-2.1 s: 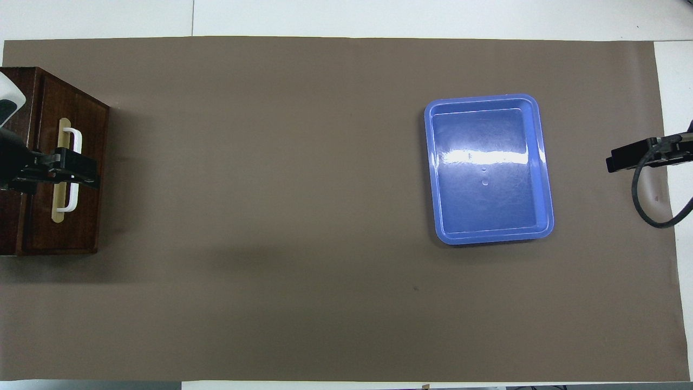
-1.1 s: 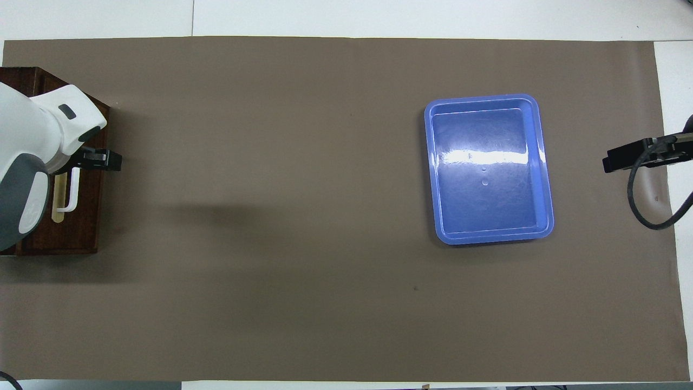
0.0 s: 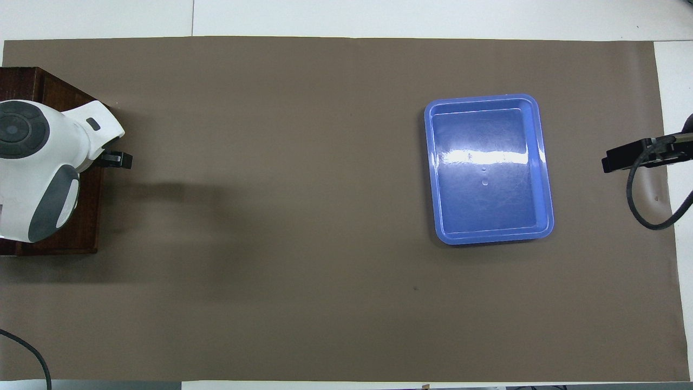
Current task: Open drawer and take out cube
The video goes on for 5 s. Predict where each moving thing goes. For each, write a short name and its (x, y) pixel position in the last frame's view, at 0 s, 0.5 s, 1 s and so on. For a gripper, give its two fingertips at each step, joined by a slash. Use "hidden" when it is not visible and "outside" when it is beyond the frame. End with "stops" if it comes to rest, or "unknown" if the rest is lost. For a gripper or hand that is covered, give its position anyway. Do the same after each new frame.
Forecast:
wooden drawer with white handle: (50, 167) (58, 167) (76, 166) (83, 166) stops
yellow cube: hidden hidden hidden hidden (97, 179) (97, 179) (97, 179) (97, 178) (94, 162) (138, 154) (210, 169)
robot's left gripper: (115, 160)/(65, 153) (134, 152)/(87, 149) (190, 151)/(144, 150) (196, 152)/(152, 152) (164, 126)/(113, 135) (67, 120)/(24, 153) (93, 150)/(62, 186) (99, 155)/(74, 186) (90, 144)/(75, 167) (123, 131)/(117, 160) (199, 153)/(203, 181)
robot's right gripper: (668, 157)/(608, 165) (667, 157)/(608, 165) (667, 156)/(609, 166) (666, 156)/(609, 166) (668, 156)/(609, 166) (661, 158)/(603, 165) (653, 165)/(595, 165) (585, 193)/(534, 176) (444, 208)/(412, 172) (399, 212)/(379, 169) (392, 211)/(378, 166)

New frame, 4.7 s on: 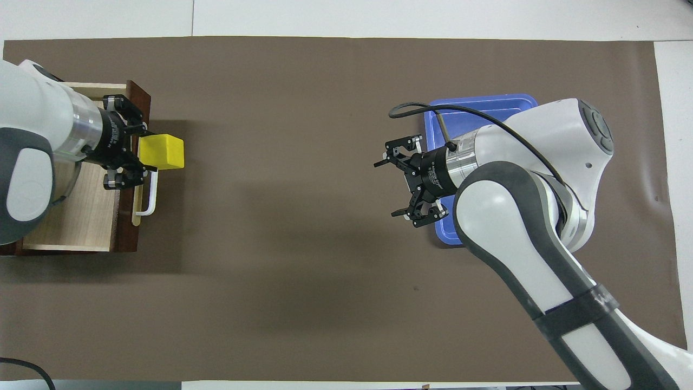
yellow cube: (161, 152) (237, 180) (283, 209) (290, 213) (289, 212) (289, 212) (289, 212) (290, 213) (293, 215) (295, 221) (294, 221)
robot's left gripper: (149, 136)/(149, 165) (225, 171)/(231, 198) (267, 198)/(273, 224) (273, 200)/(279, 227) (273, 200)/(279, 227) (273, 200)/(279, 227) (273, 200)/(279, 227) (273, 201)/(279, 228) (275, 204)/(280, 231) stops
robot's right gripper: (394, 211)/(378, 166) (380, 213)/(366, 170) (337, 203)/(329, 160) (317, 209)/(312, 166) (323, 228)/(316, 182) (309, 242)/(303, 197) (302, 241)/(299, 195) (297, 244)/(294, 198) (294, 245)/(291, 201) (292, 236)/(291, 207) (292, 236)/(290, 207)

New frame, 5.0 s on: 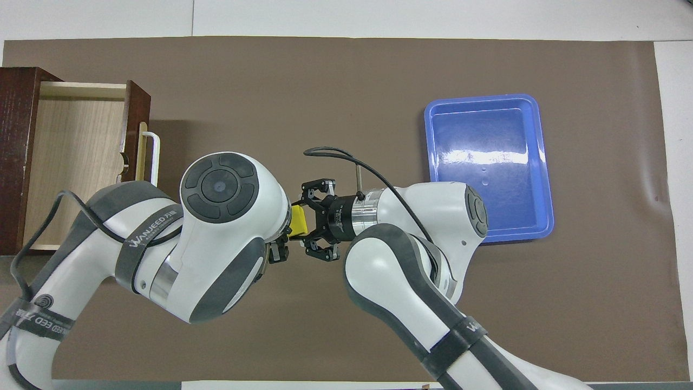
wooden drawer with white handle: (86, 166) (86, 166) (86, 166) (74, 166) (52, 168) stops
yellow cube: (295, 221) (293, 217) (321, 196) (397, 184) (481, 192) (498, 181) (487, 156) stops
robot's left gripper: (276, 209)/(281, 236) (254, 182)/(264, 229) (176, 156)/(176, 202) (134, 144)/(129, 187) (63, 145)/(54, 189) (59, 150)/(49, 194) (84, 155)/(54, 198) (111, 183)/(55, 202) (123, 193)/(66, 204) (126, 196)/(70, 206) (108, 199)/(51, 207)
robot's right gripper: (292, 236)/(290, 207) (289, 233)/(287, 204) (319, 207)/(319, 180) (421, 180)/(417, 154) (489, 202)/(479, 180) (501, 191)/(494, 169) (487, 166)/(486, 144) (483, 166)/(481, 143) (484, 174)/(481, 135) (506, 174)/(490, 135) (583, 173)/(539, 153)

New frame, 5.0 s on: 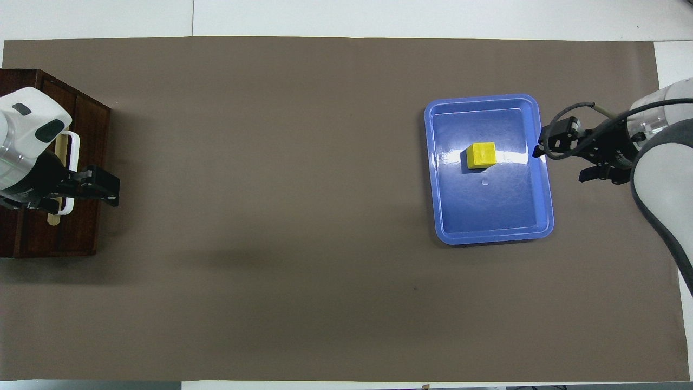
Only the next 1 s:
robot's left gripper: (110, 199)/(53, 207) (95, 195)/(36, 202) (97, 187)/(39, 193)
robot's right gripper: (579, 175)/(536, 152) (625, 170)/(572, 170) (679, 182)/(616, 185)

